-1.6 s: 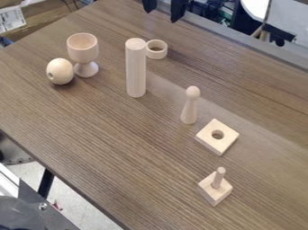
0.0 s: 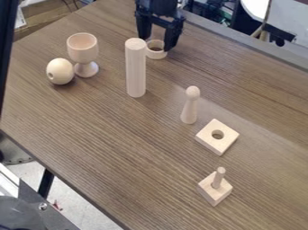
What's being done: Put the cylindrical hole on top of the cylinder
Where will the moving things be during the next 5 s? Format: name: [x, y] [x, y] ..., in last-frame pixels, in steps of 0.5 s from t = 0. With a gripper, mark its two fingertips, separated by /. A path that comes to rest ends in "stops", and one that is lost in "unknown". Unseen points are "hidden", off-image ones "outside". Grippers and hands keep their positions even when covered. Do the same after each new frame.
wooden ring: [156, 49] [157, 49] [156, 44] [155, 29] [155, 12] [153, 12] [148, 16] [143, 23] [137, 29] [135, 32] [135, 37]
black robot gripper: [144, 41]/[167, 51] [146, 44]/[167, 54] [146, 38]/[167, 48] [143, 23]/[166, 32] [142, 5]/[167, 15] [140, 5]/[166, 16] [134, 11]/[161, 22] [129, 17]/[156, 27] [123, 23]/[151, 33] [121, 27]/[149, 36] [120, 31]/[148, 40]

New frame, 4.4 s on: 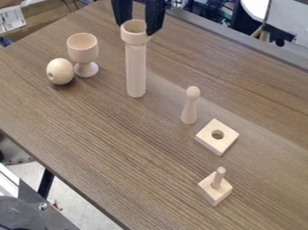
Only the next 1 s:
wooden ring: [135, 32] [135, 36] [134, 38]
black robot gripper: [121, 26]/[149, 36] [120, 30]/[148, 40] [120, 33]/[148, 42]

